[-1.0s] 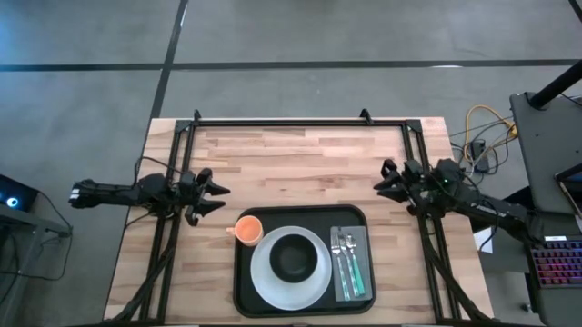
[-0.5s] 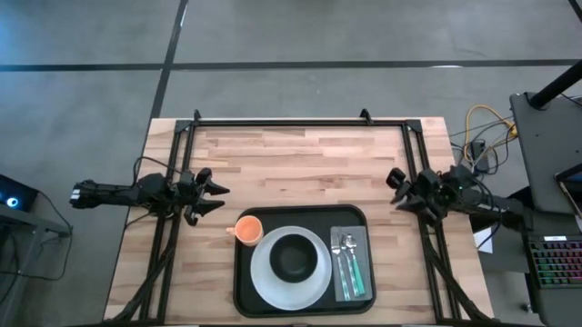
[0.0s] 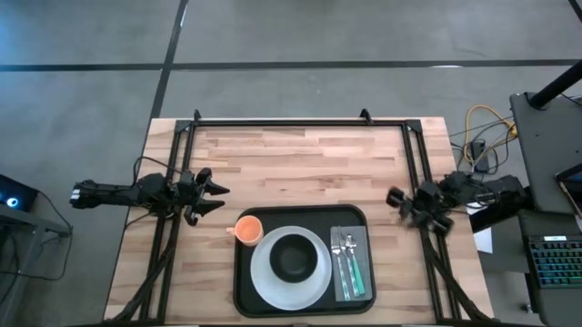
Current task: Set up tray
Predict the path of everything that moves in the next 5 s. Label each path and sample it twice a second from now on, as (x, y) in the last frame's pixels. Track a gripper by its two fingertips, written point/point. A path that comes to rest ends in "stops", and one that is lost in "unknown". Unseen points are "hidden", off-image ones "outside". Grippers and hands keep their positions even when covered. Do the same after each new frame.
robot's left gripper: (230, 193)/(227, 203) (228, 192)/(225, 202) (228, 192)/(224, 202) (228, 192)/(224, 202) (228, 192)/(224, 202) (228, 192)/(224, 202) (228, 192)/(224, 202) (230, 193)/(227, 204) (234, 196)/(232, 206) (236, 199)/(235, 209) (238, 201)/(237, 211)
robot's right gripper: (405, 230)/(401, 227) (382, 197)/(380, 194) (372, 204)/(370, 201) (367, 192)/(367, 190) stops

